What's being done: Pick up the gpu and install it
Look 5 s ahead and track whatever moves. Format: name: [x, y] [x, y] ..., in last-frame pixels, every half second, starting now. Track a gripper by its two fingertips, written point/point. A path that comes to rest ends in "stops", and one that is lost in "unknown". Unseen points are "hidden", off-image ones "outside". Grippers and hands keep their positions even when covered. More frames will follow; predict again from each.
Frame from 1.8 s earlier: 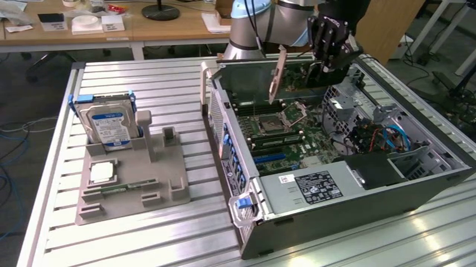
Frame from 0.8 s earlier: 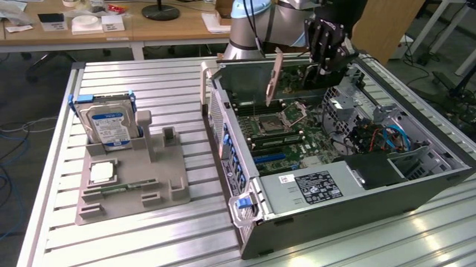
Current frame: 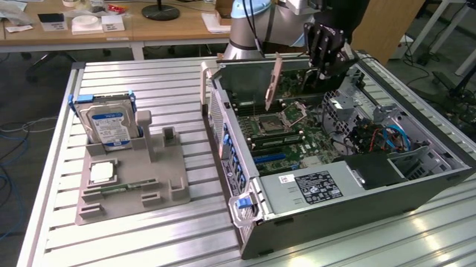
green graphics card: [306, 82] [303, 85] [302, 88] [300, 90] [298, 92] [297, 94] [297, 96] [296, 98] [295, 100] [294, 103] [293, 105]
gripper: [312, 81]/[316, 86] [309, 83]/[314, 88] [309, 86]/[314, 91] [306, 87]/[310, 93] [305, 90]/[309, 96] [305, 92]/[309, 98] [304, 94]/[308, 100] [303, 96]/[307, 102] [302, 98]/[306, 104] [301, 100]/[305, 106] [300, 104]/[304, 110]

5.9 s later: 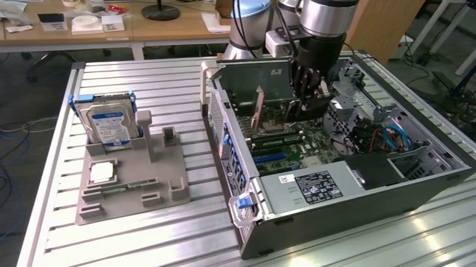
green graphics card: [291, 111] [289, 113] [287, 115] [286, 118] [284, 121] [283, 123] [281, 126] [280, 128] [279, 130] [278, 133] [277, 135]
gripper: [297, 109]/[301, 115] [296, 113]/[299, 118] [295, 115]/[298, 121] [293, 117]/[297, 123] [292, 119]/[295, 125] [289, 122]/[292, 128] [288, 124]/[291, 130] [287, 127]/[290, 133] [285, 130]/[289, 136] [284, 133]/[287, 139] [282, 135]/[285, 141]

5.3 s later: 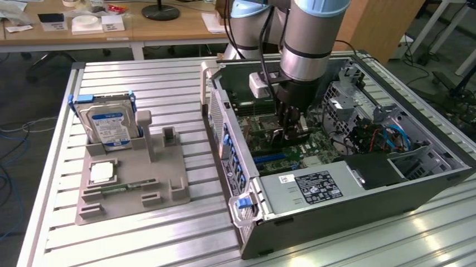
green graphics card: [277, 136] [275, 139] [274, 141] [273, 143] [272, 144] [272, 144] stops
gripper: [281, 137]/[285, 143] [280, 139]/[283, 145] [279, 141]/[282, 147] [278, 142]/[281, 148] stops

